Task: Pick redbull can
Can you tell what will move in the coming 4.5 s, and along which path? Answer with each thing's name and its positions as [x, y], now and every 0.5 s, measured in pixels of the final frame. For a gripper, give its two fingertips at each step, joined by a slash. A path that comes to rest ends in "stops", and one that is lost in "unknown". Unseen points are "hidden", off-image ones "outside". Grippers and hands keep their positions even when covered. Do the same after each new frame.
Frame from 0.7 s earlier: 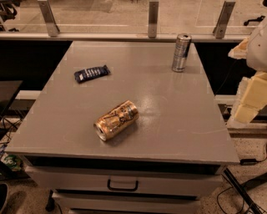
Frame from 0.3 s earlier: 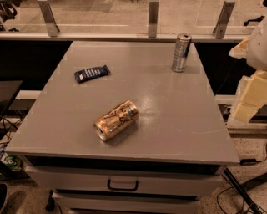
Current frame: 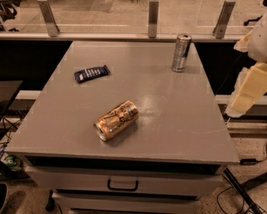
silver and blue Red Bull can: [181, 53] [181, 53] [181, 53] [181, 53] [181, 53] [181, 53] [181, 52] [180, 48] [177, 36] [173, 26]
robot gripper: [231, 114]/[235, 48] [223, 85]/[236, 47] [208, 63]/[221, 41] [193, 57]/[203, 40] [184, 56]/[192, 41] [177, 56]/[185, 41] [176, 53]/[181, 43] [175, 47]/[178, 41] [172, 37]/[175, 31] [169, 27]/[172, 21]

